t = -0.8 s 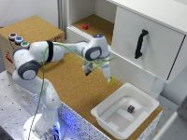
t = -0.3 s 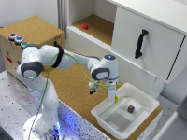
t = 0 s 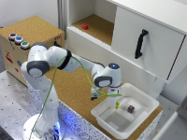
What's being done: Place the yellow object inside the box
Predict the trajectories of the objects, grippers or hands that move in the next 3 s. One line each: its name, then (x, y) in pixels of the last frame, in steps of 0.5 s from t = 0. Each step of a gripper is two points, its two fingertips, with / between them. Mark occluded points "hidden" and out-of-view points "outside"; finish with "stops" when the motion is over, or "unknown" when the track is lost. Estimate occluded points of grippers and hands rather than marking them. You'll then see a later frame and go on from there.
yellow cube: (117, 105) (120, 105) (122, 105) stops
gripper: (115, 103)/(116, 100) (120, 104)/(121, 101) (121, 102)/(123, 97) (120, 96)/(123, 87) (114, 84)/(115, 75) (107, 73)/(103, 66) (96, 57)/(89, 51)

